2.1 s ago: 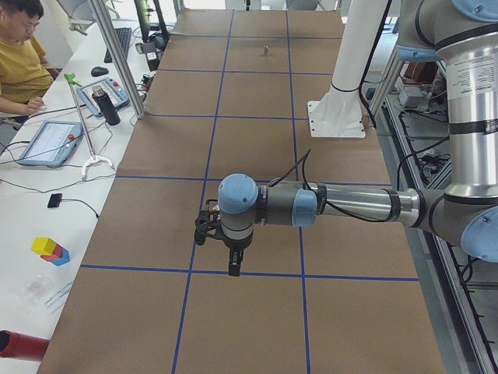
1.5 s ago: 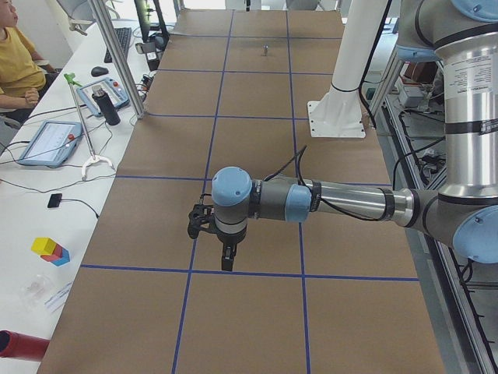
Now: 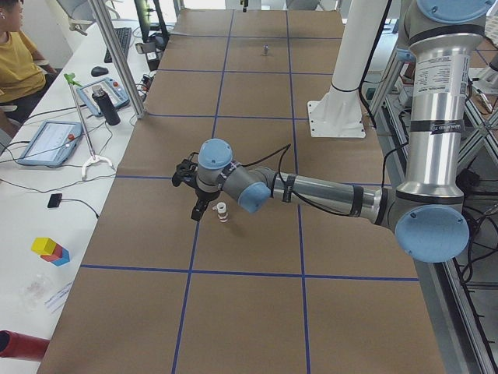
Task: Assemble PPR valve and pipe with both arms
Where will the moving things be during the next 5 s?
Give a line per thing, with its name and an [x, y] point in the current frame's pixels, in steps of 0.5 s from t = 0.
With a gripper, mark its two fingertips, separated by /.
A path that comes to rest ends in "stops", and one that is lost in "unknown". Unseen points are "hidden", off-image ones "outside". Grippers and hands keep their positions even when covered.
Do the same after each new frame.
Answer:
white PPR valve: [222, 212] [222, 212] [222, 212] [222, 212] [221, 211] [216, 196] [214, 178] [218, 153] [226, 133] [235, 113] [238, 109]
robot's left gripper: [198, 218]/[210, 197] [209, 213]/[219, 194] [217, 216]/[226, 198] [219, 220]/[228, 203] [220, 216]/[226, 206] [217, 205]/[222, 197] [214, 182]/[216, 174] [219, 157]/[219, 149] [235, 125]/[232, 119] [239, 112]/[236, 107] [240, 112]/[237, 107]

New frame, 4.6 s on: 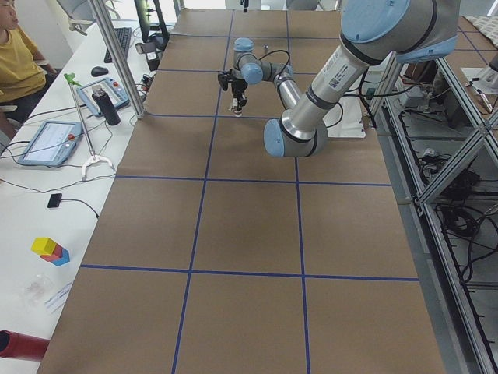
robot's left gripper: [239, 111]/[236, 106] [240, 113]/[238, 107] [242, 114]/[239, 107] [241, 111]/[238, 99] [234, 111]/[234, 99] [215, 140]/[222, 127] [185, 197]/[201, 179] [182, 243]/[201, 221] [183, 247]/[202, 224] stops
robot's right gripper: [245, 14]/[242, 7] [245, 14]/[242, 7] [245, 14]/[242, 7] [244, 14]/[242, 7] [239, 12]/[235, 5] [238, 13]/[234, 7] [244, 25]/[241, 19] [257, 36]/[255, 29] [264, 47]/[261, 40] [266, 50]/[263, 44] [266, 50]/[264, 46]

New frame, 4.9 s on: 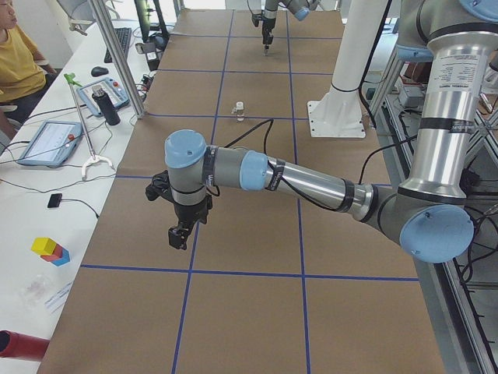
small metal pipe fitting: [266, 51] [266, 51] [265, 51] [263, 51] [258, 51] [246, 51] [239, 57] [238, 72] [237, 87] [238, 94] [239, 99]
robot's left gripper: [184, 247]/[203, 224] [184, 248]/[203, 225] [184, 248]/[203, 225] [185, 249]/[203, 225] [200, 260]/[212, 234] [227, 273]/[233, 244] [234, 274]/[239, 245] stops
robot's right gripper: [266, 50]/[264, 45] [266, 51]/[264, 46] [266, 51]/[264, 47] [265, 51]/[263, 49] [258, 50]/[257, 48] [243, 49]/[242, 47] [238, 51]/[237, 49] [235, 67]/[235, 64] [236, 85]/[237, 82] [238, 95]/[238, 92] [237, 98]/[238, 94]

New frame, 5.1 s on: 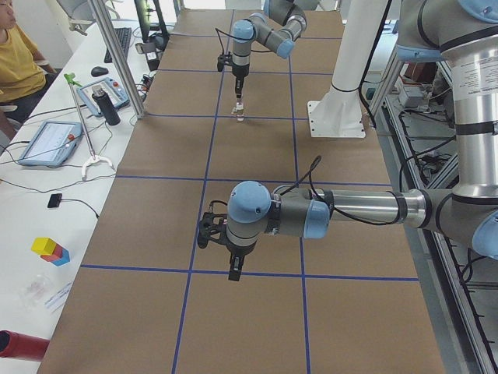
robot's left gripper: [234, 274]/[239, 245] [234, 274]/[239, 245] [234, 274]/[239, 245] [234, 274]/[239, 245] [234, 274]/[239, 245] [236, 277]/[242, 247] [241, 282]/[245, 253] [237, 278]/[244, 250] stops
robot's right gripper: [237, 98]/[238, 95] [238, 99]/[239, 95] [239, 99]/[240, 96] [239, 101]/[240, 93] [236, 99]/[238, 87] [218, 74]/[221, 64] [203, 43]/[203, 35] [209, 28]/[206, 19] [225, 23]/[221, 15] [238, 19]/[235, 11] [244, 12]/[242, 4]

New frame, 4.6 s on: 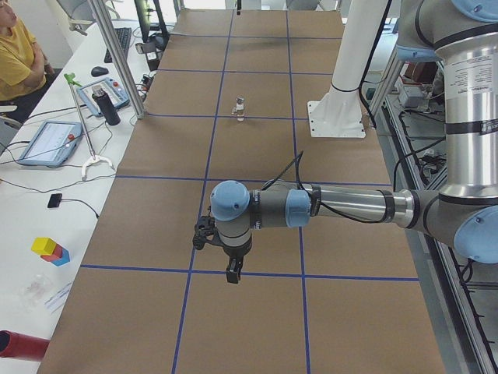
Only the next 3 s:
robot's right gripper: [239, 16]/[237, 9] [245, 12]/[243, 4] stops

